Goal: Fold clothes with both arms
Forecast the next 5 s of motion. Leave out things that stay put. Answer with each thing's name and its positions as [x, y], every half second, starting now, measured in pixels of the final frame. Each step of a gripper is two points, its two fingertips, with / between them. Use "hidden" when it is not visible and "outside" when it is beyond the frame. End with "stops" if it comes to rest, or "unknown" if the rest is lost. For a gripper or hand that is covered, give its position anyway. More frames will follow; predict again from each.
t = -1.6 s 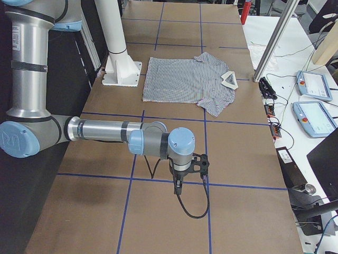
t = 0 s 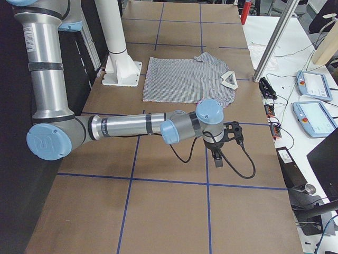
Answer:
robot's left gripper: outside outside/[208, 3] [213, 3]/[207, 7] stops
robot's right gripper: [214, 146]/[218, 164] [224, 118]/[229, 133] [226, 101]/[228, 113] [222, 106]/[222, 114] [217, 110]/[217, 116] [215, 112]/[215, 118] [215, 114]/[215, 115] [217, 108]/[217, 108] [217, 90]/[217, 90] [216, 83]/[216, 83] [216, 81]/[215, 84]

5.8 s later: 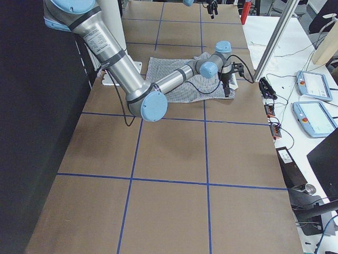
robot's left gripper: [216, 17]/[213, 20] [216, 33]/[214, 37] [210, 47]/[210, 49] [208, 50]/[208, 52] [207, 52]/[207, 54] [207, 53]/[207, 55] [207, 54]/[207, 55] [207, 54]/[207, 54] [210, 57]/[210, 57] [212, 64]/[212, 64] [211, 67]/[211, 67]
robot's right gripper: [225, 87]/[227, 97] [222, 108]/[227, 120] [217, 119]/[223, 132] stops

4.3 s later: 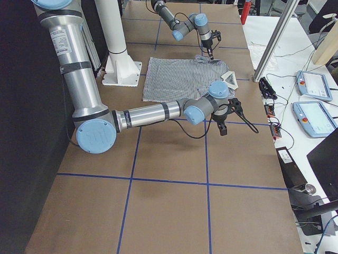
robot's left gripper: [212, 60]/[212, 60] [211, 67]/[211, 67] [210, 64]/[210, 68] [202, 55]/[201, 60] [187, 54]/[184, 58] [166, 56]/[164, 60] [155, 59]/[154, 62] [153, 59]/[152, 62] [153, 58]/[152, 61] [152, 59]/[151, 61] [151, 60]/[151, 60]
robot's right gripper: [217, 121]/[222, 134] [217, 121]/[222, 134] [217, 116]/[221, 129] [205, 95]/[206, 108] [176, 88]/[173, 100] [157, 87]/[153, 96] stops

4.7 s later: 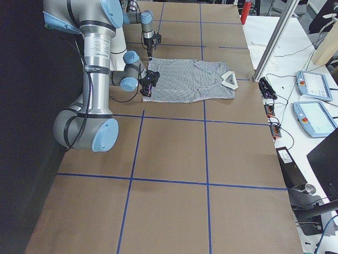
striped polo shirt: [187, 80] [187, 80] [187, 80] [187, 80] [187, 80] [187, 80] [187, 80] [184, 78] [179, 75] [180, 74] [187, 75]
robot's left gripper: [151, 59]/[151, 61] [151, 60]/[151, 60] [151, 60]/[151, 60] [152, 60]/[152, 60] [152, 59]/[152, 59] [152, 59]/[152, 59] [152, 59]/[152, 59] [152, 59]/[152, 59] [147, 44]/[147, 44] [149, 33]/[149, 33] [176, 34]/[176, 34]
robot's right gripper: [155, 87]/[150, 96] [154, 88]/[150, 97] [151, 92]/[147, 99] [148, 95]/[145, 100] [148, 96]/[146, 101] [148, 97]/[145, 102] [147, 99]/[146, 100] [145, 98]/[145, 98] [140, 83]/[140, 83] [141, 69]/[141, 69] [169, 66]/[169, 67]

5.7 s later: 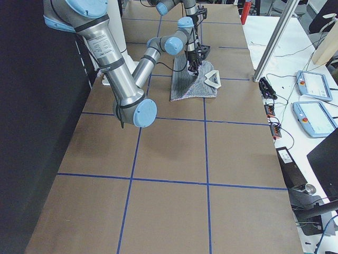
robot's left gripper: [202, 43]/[202, 43] [211, 53]/[211, 53] [211, 56]/[211, 56] [210, 54]/[209, 56] [204, 48]/[201, 54] [190, 53]/[187, 58] [179, 56]/[178, 59] [178, 57]/[177, 60] stops
robot's right gripper: [202, 78]/[202, 78] [212, 90]/[212, 90] [212, 95]/[212, 96] [214, 94]/[212, 98] [217, 94]/[214, 103] stops

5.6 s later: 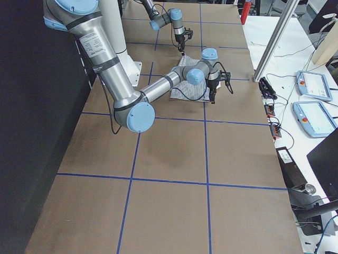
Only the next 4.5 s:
striped polo shirt: [194, 79] [200, 71] [205, 68] [211, 67] stops
robot's left gripper: [183, 57]/[183, 57] [205, 49]/[205, 49] [226, 50]/[226, 51] [229, 47]/[229, 49] [230, 40]/[227, 46] [229, 39]/[225, 46] stops
robot's right gripper: [215, 93]/[213, 104] [215, 94]/[213, 104] [215, 94]/[213, 104] [213, 91]/[211, 101] [212, 79]/[207, 88] [212, 75]/[208, 82] [211, 77]/[207, 83] [211, 79]/[207, 84] [210, 81]/[208, 83] [209, 81]/[208, 81]

